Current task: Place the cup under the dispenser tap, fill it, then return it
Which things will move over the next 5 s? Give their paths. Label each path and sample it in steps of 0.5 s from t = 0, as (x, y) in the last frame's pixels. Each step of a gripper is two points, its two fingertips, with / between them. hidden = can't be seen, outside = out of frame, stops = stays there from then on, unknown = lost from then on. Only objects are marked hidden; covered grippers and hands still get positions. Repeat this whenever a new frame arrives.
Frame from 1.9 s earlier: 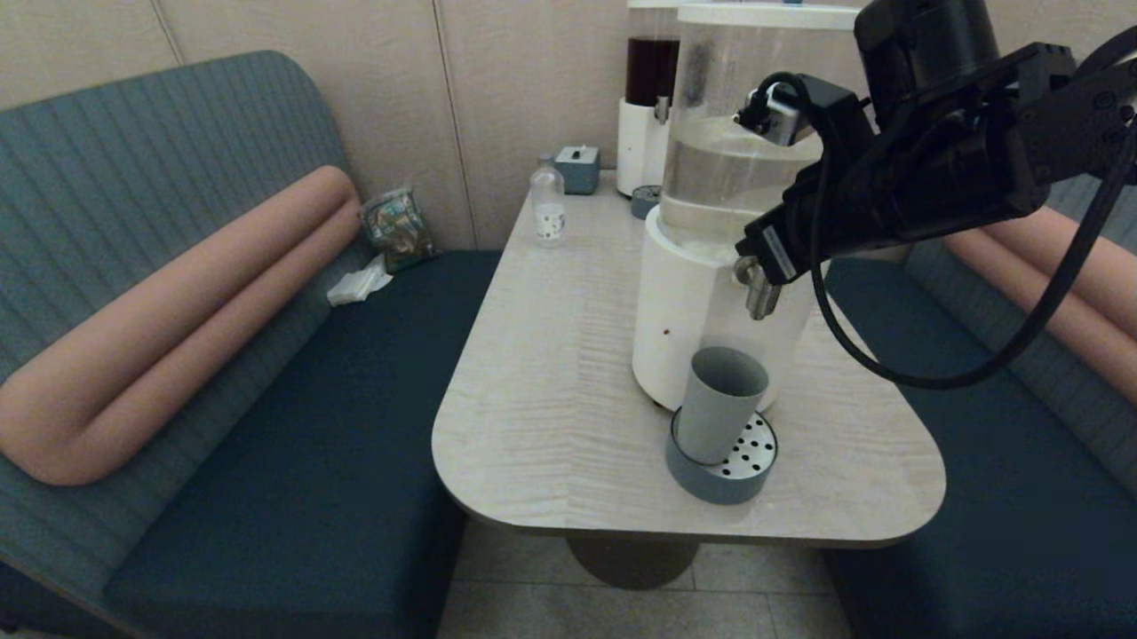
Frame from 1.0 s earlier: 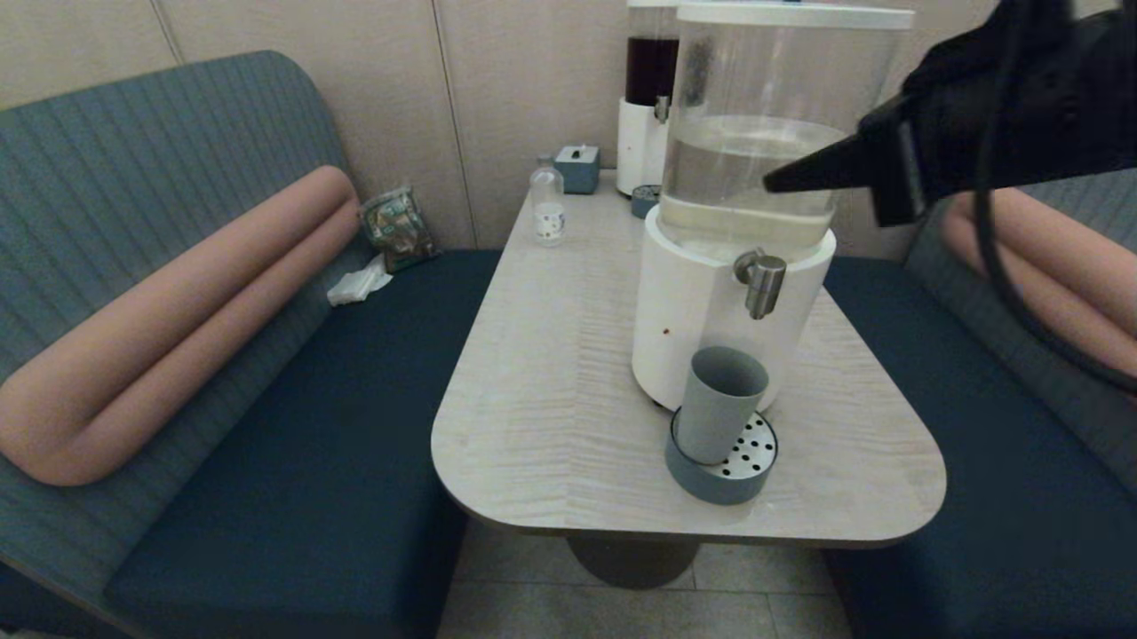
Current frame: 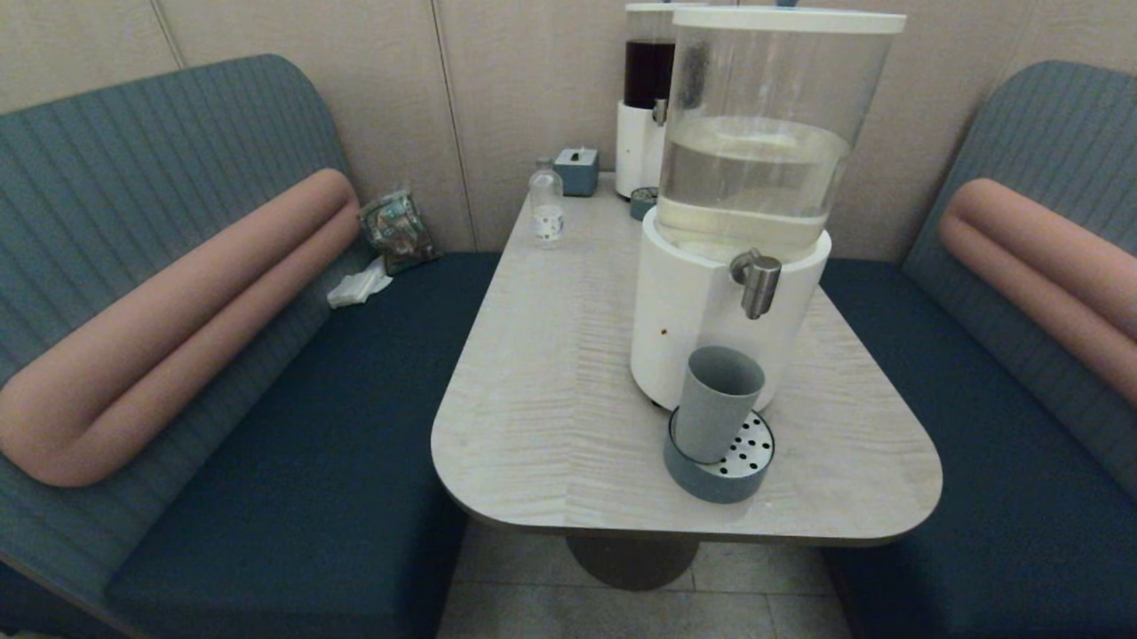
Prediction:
left gripper: outside outside outside outside (197, 257)/(234, 268) (335, 292)/(378, 324) (464, 345)/(500, 407) (558, 353)/(594, 419) (619, 353)/(662, 418) (661, 358)/(707, 427) (692, 361)/(740, 429)

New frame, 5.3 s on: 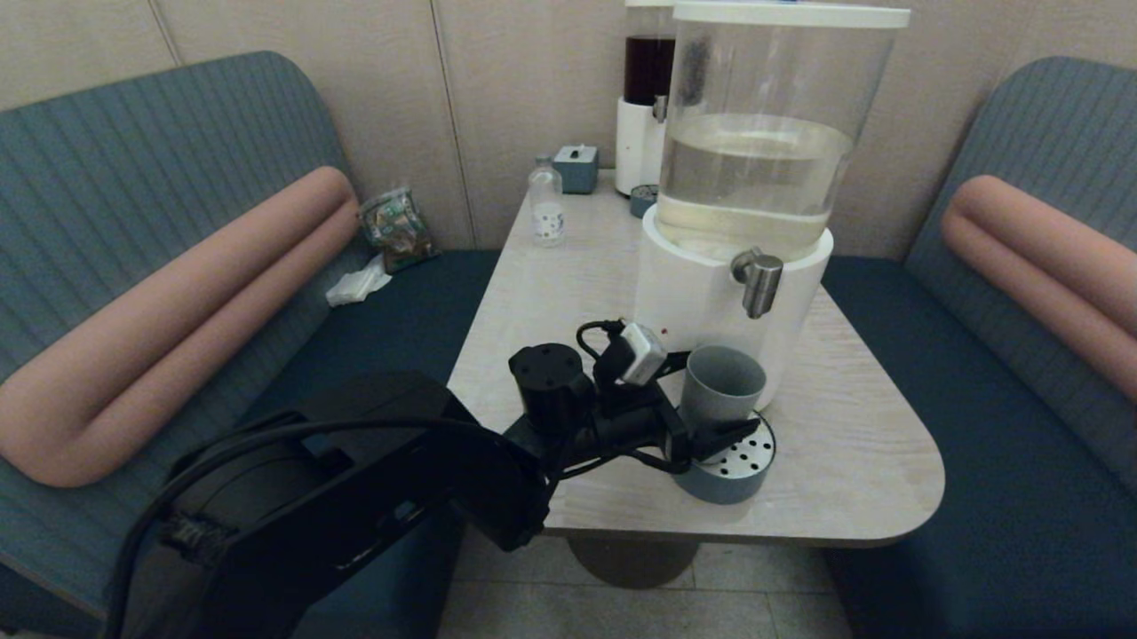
grey cup: (719, 405) (714, 394) (691, 388) (575, 319) (534, 302) (536, 336) (538, 342) stops
left gripper: (714, 360)/(759, 422) (711, 362)/(757, 408) (692, 362)/(739, 403) (572, 297)/(620, 321) (529, 284)/(574, 302) (526, 320)/(570, 336) (515, 332)/(573, 353) (517, 344)/(575, 368) (511, 342)/(558, 376) (480, 341)/(521, 375) outside

